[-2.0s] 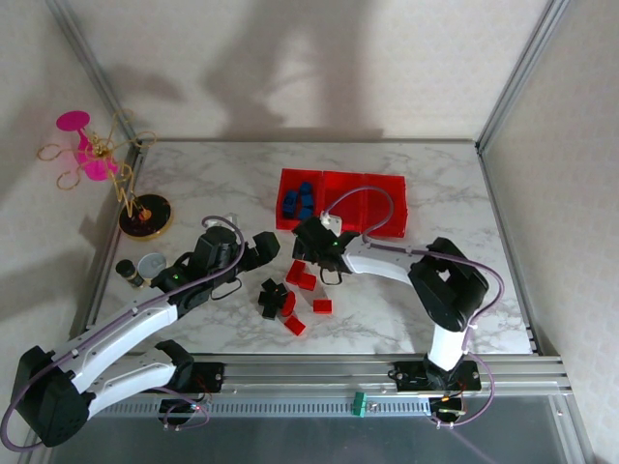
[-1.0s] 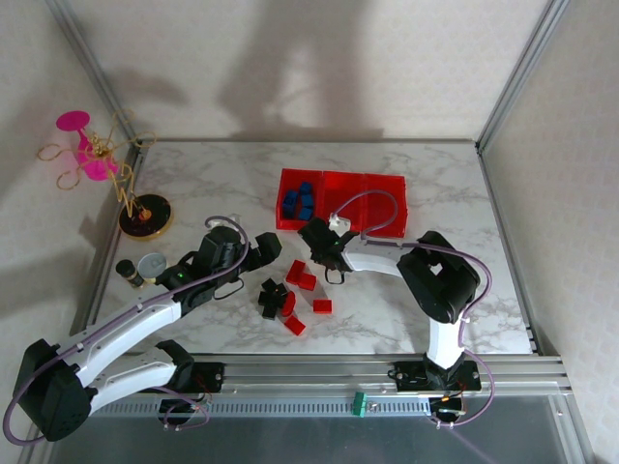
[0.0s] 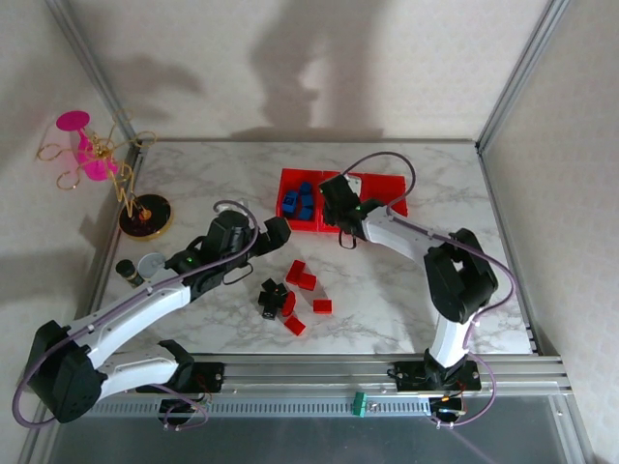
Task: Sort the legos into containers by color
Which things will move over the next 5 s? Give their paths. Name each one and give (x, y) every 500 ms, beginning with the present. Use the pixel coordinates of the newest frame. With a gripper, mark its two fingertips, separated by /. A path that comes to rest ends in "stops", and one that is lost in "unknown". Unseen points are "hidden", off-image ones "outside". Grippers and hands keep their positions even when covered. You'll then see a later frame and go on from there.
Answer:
robot's left gripper: (256, 237)/(284, 225) (254, 230)/(283, 219) (250, 230)/(279, 218) (242, 248)/(270, 236) (238, 258)/(265, 244) (237, 257)/(265, 244) (238, 258)/(266, 244) (238, 257)/(266, 244) (248, 237)/(276, 224) (253, 227)/(281, 213) (253, 223)/(281, 209)
robot's right gripper: (333, 211)/(343, 212) (334, 202)/(346, 204) (329, 202)/(348, 204) (305, 258)/(329, 257) (297, 278)/(322, 278) (302, 283)/(326, 283) (311, 281)/(327, 282) (314, 274)/(327, 274) (334, 214)/(347, 216) (335, 191)/(347, 194) (333, 187)/(350, 189)

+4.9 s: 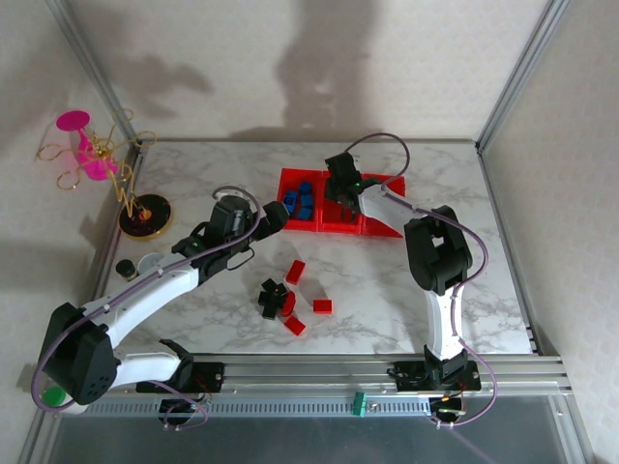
robot's left gripper: (253, 223)/(281, 209) (249, 220)/(277, 207) (238, 243)/(267, 230) (231, 253)/(259, 240) (230, 258)/(258, 244) (230, 258)/(258, 244) (236, 248)/(263, 235) (250, 237)/(278, 224) (262, 231)/(289, 219) stops
robot's right gripper: (333, 188)/(349, 191) (324, 188)/(346, 191) (300, 241)/(325, 243) (286, 264)/(308, 268) (293, 268)/(307, 270) (300, 267)/(309, 268) (322, 233)/(331, 234) (340, 202)/(349, 204) (332, 195)/(340, 196) (327, 191)/(342, 192) (328, 193)/(347, 195)

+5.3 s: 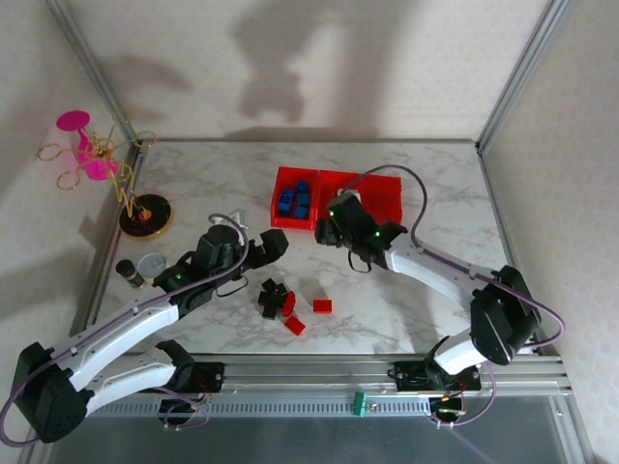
red lego brick: (322, 306) (322, 306) hidden hidden hidden hidden hidden hidden hidden (339, 200) (339, 200)
robot's left gripper: (257, 246)/(284, 236) (264, 275)/(292, 268) (260, 275)/(288, 267) (258, 276)/(285, 268) (255, 274)/(282, 265) (247, 260)/(275, 251) (243, 247)/(271, 236) (245, 244)/(273, 233) (246, 242)/(271, 231) (234, 256)/(260, 245) (226, 275)/(252, 264)
robot's right gripper: (323, 228)/(345, 228) (320, 288)/(344, 282) (310, 314)/(340, 309) (312, 308)/(335, 306) (317, 305)/(333, 304) (325, 252)/(340, 252) (326, 206)/(341, 206) (329, 196)/(347, 195) (323, 191)/(346, 191) (300, 251)/(325, 248) (282, 300)/(306, 298)

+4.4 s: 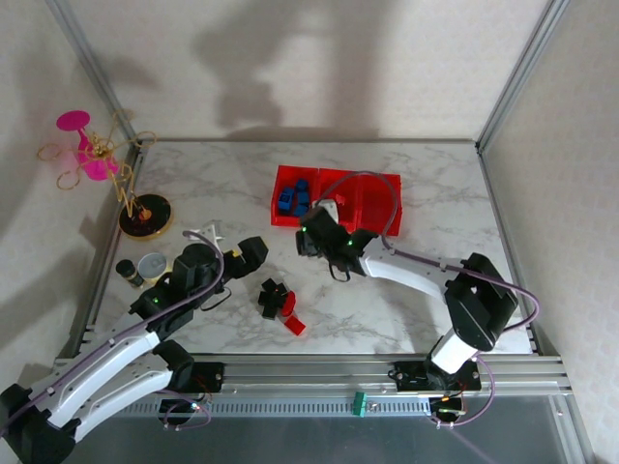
robot's left gripper: (236, 250)/(262, 240) (227, 273)/(253, 261) (224, 277)/(250, 265) (224, 278)/(250, 266) (224, 278)/(250, 266) (225, 278)/(251, 266) (231, 271)/(257, 259) (241, 252)/(268, 241) (246, 245)/(273, 234) (243, 243)/(269, 231) (230, 256)/(256, 245)
robot's right gripper: (305, 238)/(330, 236) (282, 294)/(306, 292) (281, 308)/(302, 306) (293, 307)/(310, 305) (294, 305)/(311, 303) (301, 300)/(308, 298) (320, 251)/(328, 251) (336, 202)/(343, 202) (336, 187)/(349, 187) (326, 181)/(345, 180) (302, 255)/(325, 250)

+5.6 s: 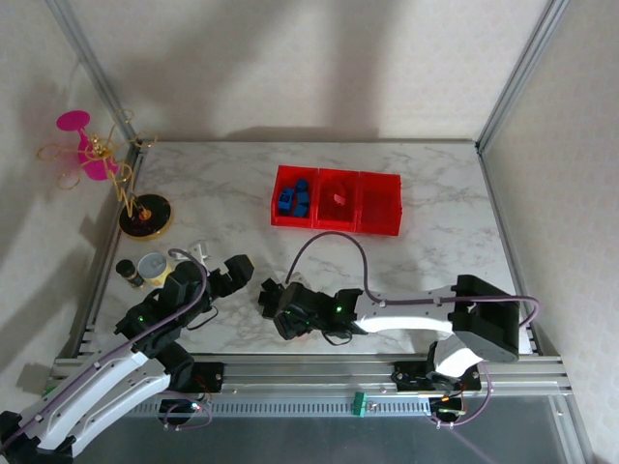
red lego brick: (295, 325) hidden hidden hidden hidden hidden hidden hidden (338, 210) stops
robot's left gripper: (221, 272)/(247, 259) (220, 275)/(247, 262) (221, 276)/(247, 263) (226, 269)/(254, 256) (240, 251)/(268, 239) (247, 244)/(275, 233) (247, 241)/(274, 230) (235, 248)/(262, 237) (222, 262)/(249, 250) (221, 267)/(247, 255) (220, 269)/(247, 256)
robot's right gripper: (282, 322)/(306, 308) (290, 329)/(305, 319) (292, 324)/(301, 318) (306, 270)/(316, 267) (329, 210)/(338, 209) (332, 197)/(343, 197) (326, 190)/(342, 189) (297, 225)/(317, 222) (273, 275)/(296, 270) (275, 286)/(294, 282) (282, 287)/(296, 284)

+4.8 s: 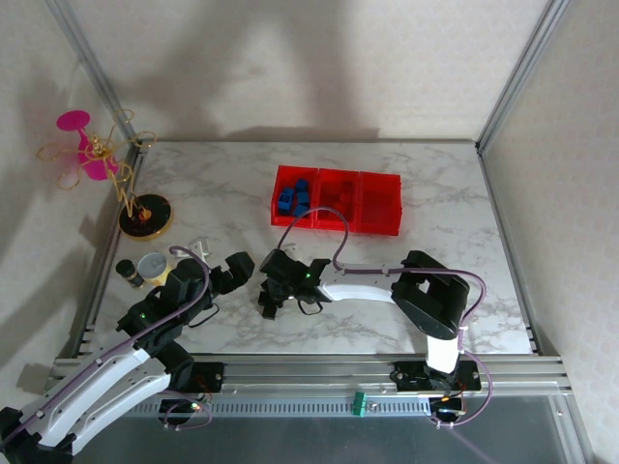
robot's left gripper: (220, 269)/(247, 256) (220, 269)/(247, 256) (221, 269)/(247, 256) (229, 266)/(254, 254) (251, 264)/(277, 255) (263, 256)/(290, 248) (258, 252)/(285, 244) (234, 262)/(262, 252) (221, 272)/(250, 260) stops
robot's right gripper: (277, 285)/(291, 282) (281, 289)/(298, 285) (284, 289)/(292, 287) (300, 269)/(307, 268) (369, 212)/(376, 214) (375, 194)/(387, 196) (355, 190)/(374, 192) (306, 247)/(328, 245) (275, 295)/(297, 289) (269, 297)/(292, 293) (284, 300)/(302, 298)

